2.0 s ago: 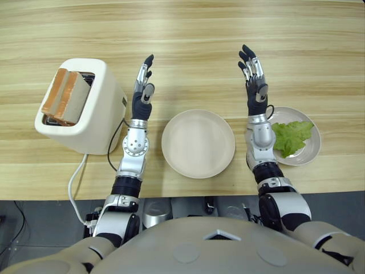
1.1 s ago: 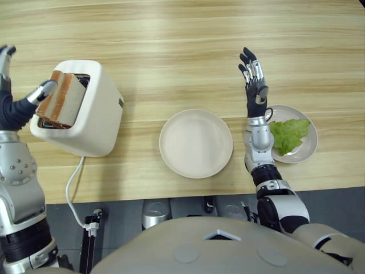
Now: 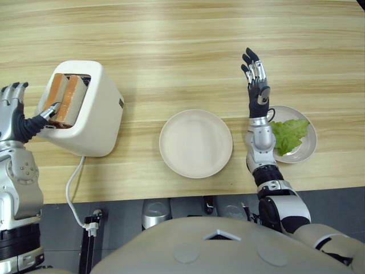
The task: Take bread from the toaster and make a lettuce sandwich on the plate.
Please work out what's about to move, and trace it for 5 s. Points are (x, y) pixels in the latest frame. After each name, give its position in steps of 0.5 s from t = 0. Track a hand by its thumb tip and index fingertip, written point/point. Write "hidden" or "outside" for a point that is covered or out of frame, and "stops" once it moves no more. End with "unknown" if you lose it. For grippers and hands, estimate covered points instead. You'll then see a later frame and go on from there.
bread slice: (59, 98) (60, 96) (48, 77) (45, 21) (170, 86) (201, 138) (198, 145) (196, 144) (194, 143) stops
bread slice: (72, 102) (74, 100) (75, 98) (77, 97) (76, 97) (78, 97) (78, 96) (77, 98) (75, 99) (73, 101) (72, 101)
green lettuce leaf: (288, 136) (288, 136) (289, 137) (292, 138) (285, 136) (284, 137) (285, 137) (284, 136) (283, 135) (282, 132) (282, 123)
small glossy beige plate: (286, 134) (286, 134) (287, 135) (289, 137) (287, 135) (287, 135) (287, 135) (286, 134) (285, 133) (284, 131) (288, 125)
left robot hand: (59, 104)/(26, 84) (61, 106)/(42, 89) (42, 82)/(26, 68) outside (191, 94)/(189, 79) (195, 127)/(194, 115) (198, 127)/(197, 114) (196, 125)/(195, 110) (193, 125)/(191, 109) stops
right robot hand: (266, 88)/(248, 49) (266, 87)/(247, 49) (264, 86)/(246, 49) (275, 82)/(260, 40) (322, 65)/(316, 15) (327, 68)/(327, 15) (333, 76)/(337, 16) (317, 100)/(322, 47) (296, 128)/(300, 87) (280, 148)/(283, 120) (286, 141)/(283, 121)

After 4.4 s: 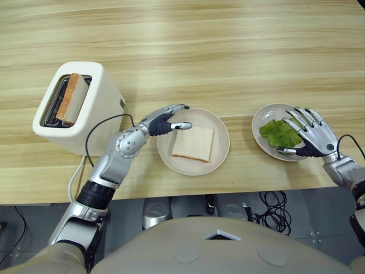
bread slice: (73, 100) (72, 101) (72, 102) (72, 102) hidden (72, 100) (72, 100) (72, 100) (72, 100) (66, 92) (113, 104)
green lettuce leaf: (282, 134) (282, 125) (276, 114) (250, 100) (188, 115) (185, 134) (192, 138) stops
small glossy beige plate: (283, 132) (287, 126) (289, 122) stops
left robot hand: (190, 126)/(189, 107) (192, 125)/(189, 107) (190, 121)/(188, 103) (169, 98)/(167, 77) (117, 60)/(109, 21) (87, 64)/(75, 29) (84, 67)/(71, 34) (76, 75)/(49, 46) (92, 103)/(62, 81) (68, 94)/(52, 79) (112, 99)/(103, 87)
right robot hand: (278, 150)/(283, 119) (285, 142)/(283, 121) (285, 127)/(281, 113) (262, 104)/(261, 91) (201, 112)/(194, 102) (195, 136)/(188, 131) (204, 156)/(190, 135) (215, 143)/(196, 103) (218, 137)/(199, 92) (218, 138)/(201, 94) (224, 151)/(198, 104)

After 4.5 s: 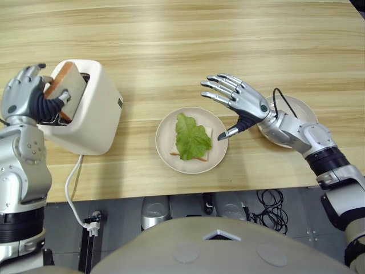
bread slice: (193, 143) (193, 143) (194, 143) (195, 143) (195, 143) (196, 146) (199, 149) (205, 147) (207, 148) (208, 148) (199, 129)
bread slice: (66, 92) (113, 104) (159, 116) (197, 126) (198, 130) (198, 138) (201, 142) (208, 139) (211, 140) (211, 140) (201, 121)
green lettuce leaf: (192, 138) (193, 138) (194, 138) (195, 138) (195, 139) (197, 144) (200, 148) (207, 145) (209, 146) (209, 146) (200, 127)
large beige plate: (193, 141) (194, 141) (195, 140) (196, 140) (196, 140) (197, 142) (199, 145) (205, 142) (207, 143) (207, 143) (198, 125)
small glossy beige plate: (289, 122) (291, 123) (292, 123) (293, 124) (294, 125) (295, 127) (295, 127) (296, 129) (297, 129) (297, 129) (292, 126)
left robot hand: (68, 94)/(52, 79) (112, 99)/(103, 87) (157, 104)/(155, 94) (193, 109)/(196, 101) (195, 115)/(196, 107) (195, 123)/(194, 116) (193, 103)/(190, 95) (185, 107)/(183, 95) (168, 141)/(174, 134) (168, 188)/(174, 183) (176, 173)/(182, 167)
right robot hand: (218, 138)/(201, 94) (224, 151)/(198, 104) (230, 163)/(195, 115) (233, 174)/(192, 126) (223, 175)/(188, 137) (215, 176)/(185, 147) (214, 175)/(188, 150) (211, 157)/(202, 146) (231, 146)/(227, 143) (246, 180)/(240, 179) (233, 164)/(227, 162)

